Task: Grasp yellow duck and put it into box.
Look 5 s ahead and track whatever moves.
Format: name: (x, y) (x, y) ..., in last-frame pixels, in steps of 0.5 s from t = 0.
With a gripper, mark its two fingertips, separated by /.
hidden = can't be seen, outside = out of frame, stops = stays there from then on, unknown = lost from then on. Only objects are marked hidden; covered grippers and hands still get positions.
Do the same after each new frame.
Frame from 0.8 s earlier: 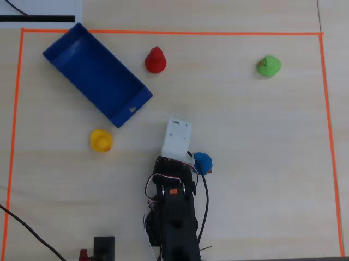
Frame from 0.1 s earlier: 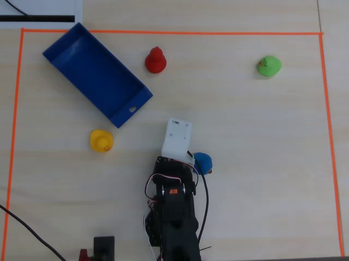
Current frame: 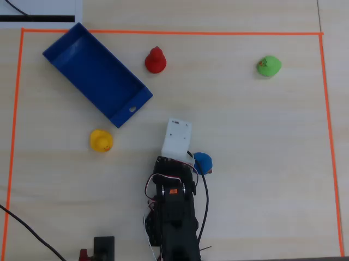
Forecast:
gripper: (169, 160)/(169, 160) (169, 160)/(169, 160) (169, 160)/(169, 160) (169, 160)/(169, 160) (169, 160)/(168, 159) (165, 148)/(141, 138) (135, 150)/(110, 139) (120, 149)/(96, 139) (113, 149)/(89, 140) stops

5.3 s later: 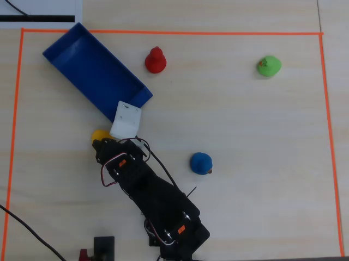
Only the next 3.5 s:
yellow rubber duck: (103, 141) (108, 135) (107, 115) (103, 91) (100, 72) (103, 74) (103, 78) (103, 78)
gripper: (113, 147)/(98, 142) (115, 144)/(111, 142) (106, 126)/(102, 124) (97, 89)/(93, 87) (105, 81)/(88, 74) (132, 95)/(128, 92) (167, 148)/(167, 148) (169, 160)/(168, 160)

